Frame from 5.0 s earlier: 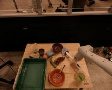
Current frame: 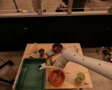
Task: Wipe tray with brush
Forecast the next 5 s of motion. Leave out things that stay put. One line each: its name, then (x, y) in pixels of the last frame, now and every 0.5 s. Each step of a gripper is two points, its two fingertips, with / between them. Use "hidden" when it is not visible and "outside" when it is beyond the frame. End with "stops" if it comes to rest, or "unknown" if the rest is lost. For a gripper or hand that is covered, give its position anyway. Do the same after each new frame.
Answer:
white dish brush: (51, 67) (50, 67) (48, 68) (47, 68) (45, 69) (44, 70) (42, 70) (41, 71) (39, 71) (38, 72) (36, 72)
robot's right gripper: (53, 68)/(53, 67) (47, 70)/(47, 69) (45, 72)/(45, 72) (43, 73)/(43, 72) (41, 73)/(41, 72) (40, 73)/(40, 72) (40, 73)/(40, 72) (40, 73)/(40, 72) (40, 72)/(40, 72) (40, 72)/(39, 72) (39, 72)/(39, 72)

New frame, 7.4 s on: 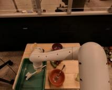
white dish brush: (35, 72) (35, 73) (36, 73) (38, 72) (40, 69) (38, 67) (36, 69) (37, 72) (37, 70) (37, 67) (34, 69)
robot's right gripper: (38, 72)/(37, 72) (38, 72)/(38, 72) (39, 72)/(39, 72) (41, 72)/(41, 71) (44, 69)/(44, 68) (41, 67)/(41, 66) (38, 68)/(37, 68) (39, 72)/(39, 71) (44, 70)/(44, 69) (42, 66)/(42, 66) (36, 67)/(36, 66)

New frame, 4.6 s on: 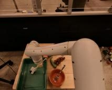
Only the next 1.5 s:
white dish brush: (37, 67) (33, 69) (35, 70) (39, 71)
robot's right gripper: (41, 66)/(41, 66) (36, 68)/(35, 67) (37, 71)/(36, 71) (42, 70)/(42, 70)

